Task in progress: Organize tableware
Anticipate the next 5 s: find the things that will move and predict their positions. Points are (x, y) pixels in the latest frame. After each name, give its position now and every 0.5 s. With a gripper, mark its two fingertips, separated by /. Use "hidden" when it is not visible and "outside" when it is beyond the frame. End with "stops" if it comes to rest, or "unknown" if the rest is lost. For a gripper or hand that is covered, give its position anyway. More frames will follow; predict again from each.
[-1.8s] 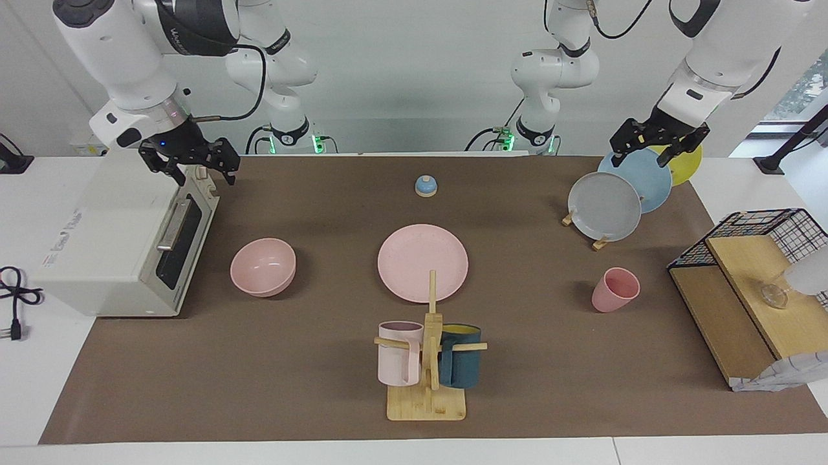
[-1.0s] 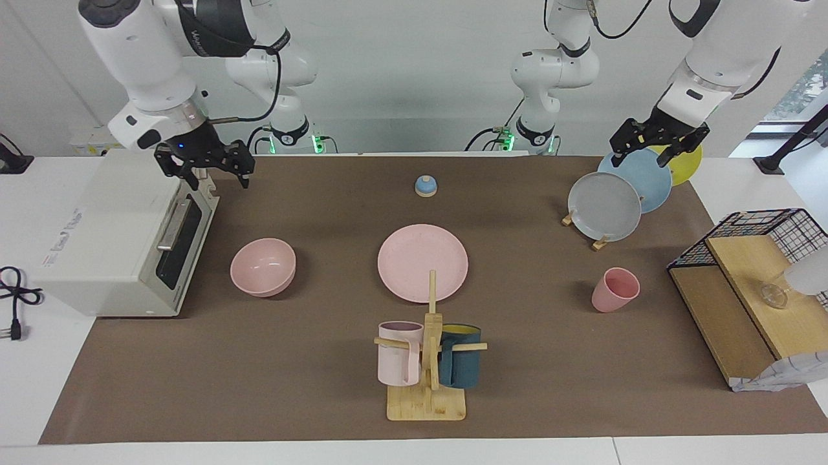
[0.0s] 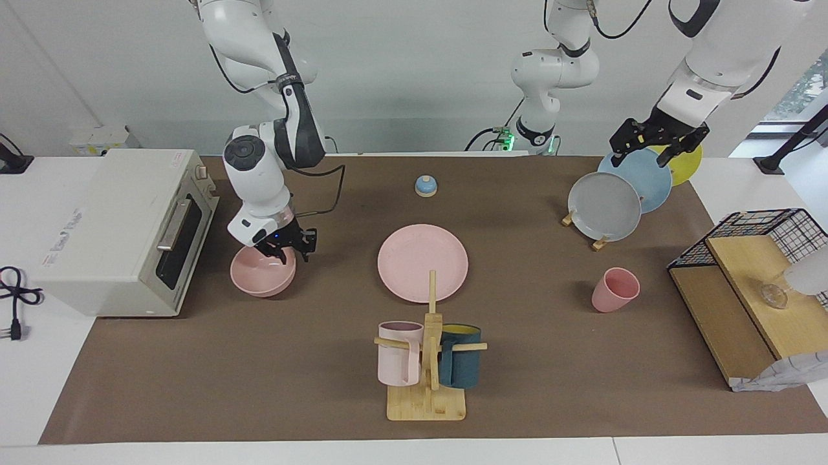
pink bowl: (263, 267) (263, 267) (265, 266) (342, 239) (402, 218) (417, 239) (422, 247) stops
pink cup: (616, 289) (616, 289) (616, 289) (616, 289) (616, 289) (616, 289) (616, 289) (616, 289) (616, 290) (600, 262) (510, 230)
robot's left gripper: (617, 164)/(660, 164) (617, 164)/(659, 164) (616, 164)/(659, 164) (621, 176)/(664, 175) (606, 235)/(645, 234) (596, 277)/(633, 274) (592, 289)/(628, 286) (591, 297)/(621, 295) (606, 298)/(607, 298) (605, 263)/(607, 263) (478, 222)/(480, 222)
robot's right gripper: (285, 262)/(306, 260) (289, 263)/(303, 261) (293, 262)/(295, 262) (352, 236)/(353, 236) (446, 225)/(448, 225) (446, 248)/(448, 248) (447, 253)/(449, 253) (441, 252)/(454, 253) (390, 237)/(430, 241) (266, 202)/(313, 203) (217, 194)/(263, 195)

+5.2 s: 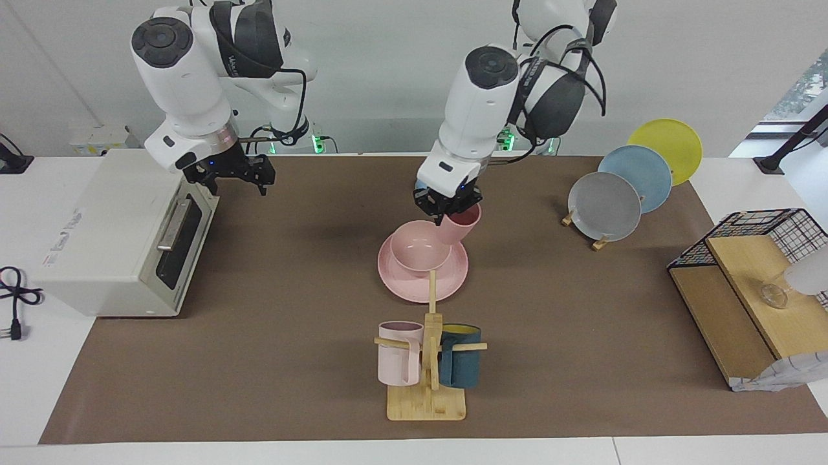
pink cup: (459, 222) (441, 250) (438, 253) (435, 253) (430, 252) (426, 250) stops
robot's left gripper: (439, 224)/(441, 224) (421, 256)/(423, 256) (420, 257)/(422, 257) (413, 258)/(415, 257) (410, 257)/(412, 256) (402, 255)/(419, 252) (424, 233)/(462, 225) (574, 185)/(616, 180) (623, 178)/(666, 179) (617, 176)/(659, 176) (612, 159)/(656, 157)
robot's right gripper: (217, 192)/(262, 192) (205, 194)/(250, 195) (189, 193)/(234, 194) (178, 181)/(224, 183) (171, 180)/(218, 183) stops

